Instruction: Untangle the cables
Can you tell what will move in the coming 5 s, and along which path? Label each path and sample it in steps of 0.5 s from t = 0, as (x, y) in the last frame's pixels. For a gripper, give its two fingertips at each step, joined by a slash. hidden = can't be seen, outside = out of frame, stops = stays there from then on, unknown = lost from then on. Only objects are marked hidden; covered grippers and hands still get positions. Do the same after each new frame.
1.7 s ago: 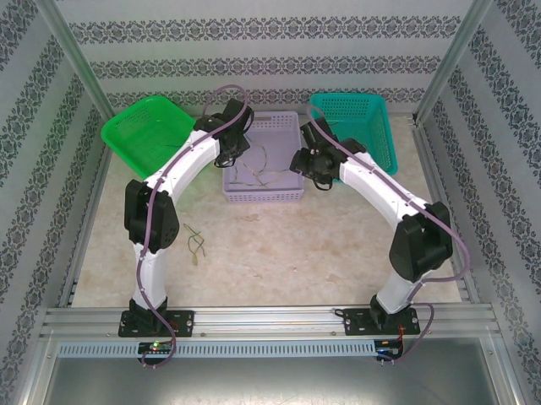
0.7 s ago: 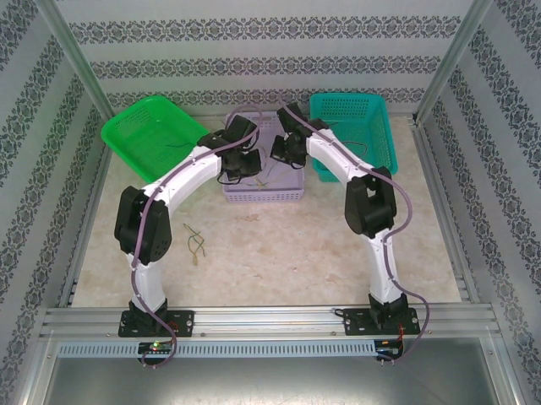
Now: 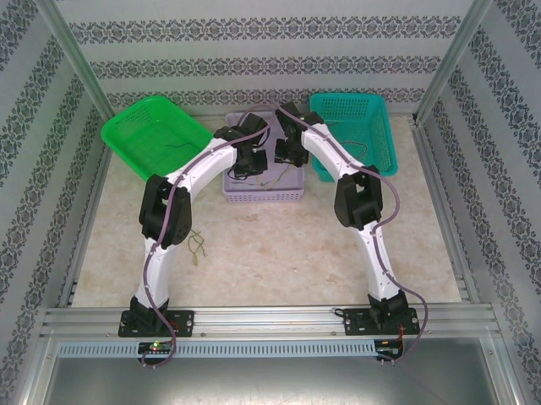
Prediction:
yellow-green cable: (195, 244) (195, 244) (195, 244) (195, 244) (195, 244) (195, 243) (219, 214) (242, 190) (248, 190) (251, 191) (255, 196)
robot's left gripper: (256, 172)/(256, 172) (239, 179)/(257, 176) (234, 167)/(256, 160) (178, 190)/(194, 177) (182, 229)/(190, 220) (189, 232)/(189, 232) (197, 184)/(197, 184) (234, 176)/(234, 176) (238, 177)/(238, 177) (241, 178)/(241, 178) (248, 175)/(248, 175)
robot's right gripper: (282, 162)/(292, 164) (282, 143)/(300, 146) (298, 129)/(317, 133) (311, 145)/(327, 149) (267, 221)/(281, 219) (261, 224)/(274, 222) (244, 214)/(256, 215) (243, 187)/(250, 191) (254, 182)/(261, 186) (255, 187)/(258, 189) (258, 193)/(258, 193)

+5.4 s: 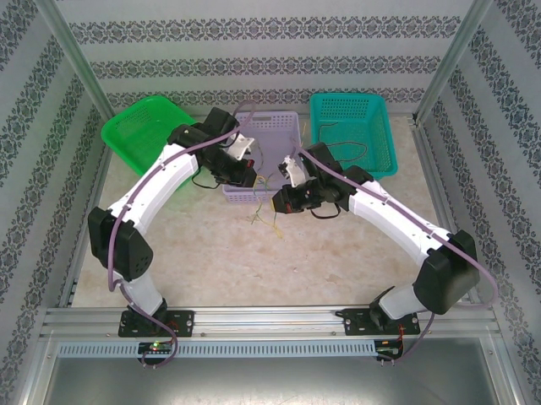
yellow-green cable: (265, 206) (275, 208) (271, 201) (267, 194) (264, 193) (259, 194) (252, 194) (268, 223) (273, 203) (273, 189) (272, 189)
robot's left gripper: (253, 184)/(254, 184) (230, 175)/(243, 173) (255, 185)/(256, 160) (258, 186)/(258, 161) (261, 185)/(260, 164) (250, 183)/(250, 182) (240, 172)/(240, 171) (231, 162)/(243, 146) (239, 197)/(242, 171) (268, 188)/(266, 165) (270, 186)/(269, 165)
robot's right gripper: (273, 208)/(273, 208) (283, 206)/(283, 206) (278, 198)/(278, 198) (283, 183)/(284, 183) (277, 189)/(278, 189) (271, 201)/(271, 200) (250, 206)/(251, 206) (266, 216)/(266, 216) (286, 201)/(286, 201) (279, 200)/(279, 200) (279, 201)/(279, 201)

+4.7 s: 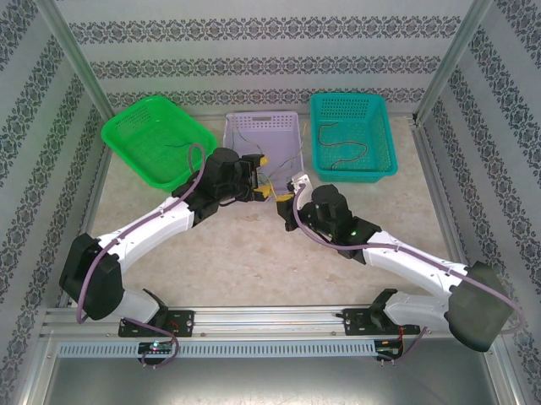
yellow-green cable: (270, 188) (272, 189) (269, 198) (265, 198) (260, 193) (256, 181) (266, 177) (271, 173) (273, 170) (278, 171) (286, 177)
robot's left gripper: (268, 185)/(267, 163) (269, 184)/(267, 163) (269, 184)/(267, 167) (258, 176)/(257, 171) (249, 170)/(249, 170) (246, 163)/(246, 163) (266, 164)/(266, 163) (273, 164)/(273, 163) (273, 166)/(274, 166) (270, 158)/(270, 157) (249, 158)/(249, 158)
robot's right gripper: (277, 200)/(277, 200) (279, 199)/(279, 199) (274, 204)/(274, 204) (272, 205)/(273, 205) (273, 198)/(273, 198) (270, 193)/(272, 193) (292, 182)/(303, 180) (276, 185)/(288, 178) (274, 173)/(282, 170) (304, 165)/(304, 165) (324, 187)/(324, 188)

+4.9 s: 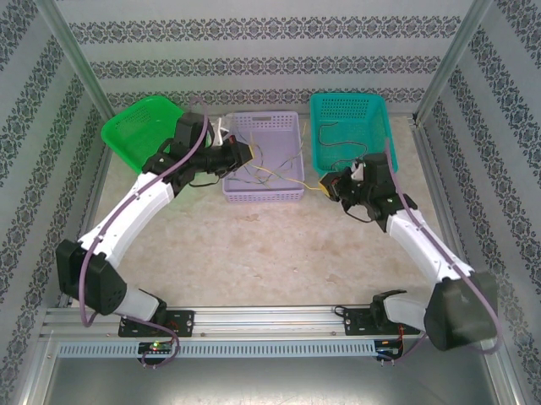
yellow-green cable: (284, 175) (295, 185) (304, 190) (312, 135) (303, 112) (282, 130) (264, 150) (253, 163) stops
robot's left gripper: (252, 155)/(253, 154) (251, 177)/(251, 177) (256, 202)/(256, 202) (243, 202)/(250, 187) (218, 178)/(231, 157) (215, 191)/(228, 172) (213, 193)/(226, 174) (215, 195)/(228, 176) (193, 192)/(215, 168) (137, 206)/(169, 194) (148, 198)/(178, 193)
robot's right gripper: (321, 182)/(321, 183) (340, 191)/(340, 192) (347, 175)/(347, 176) (344, 107)/(344, 108) (325, 100)/(325, 100) (300, 114)/(300, 114) (283, 139)/(289, 146) (278, 152)/(292, 172) (301, 136)/(323, 156) (356, 191)/(387, 196) (351, 187)/(380, 189)

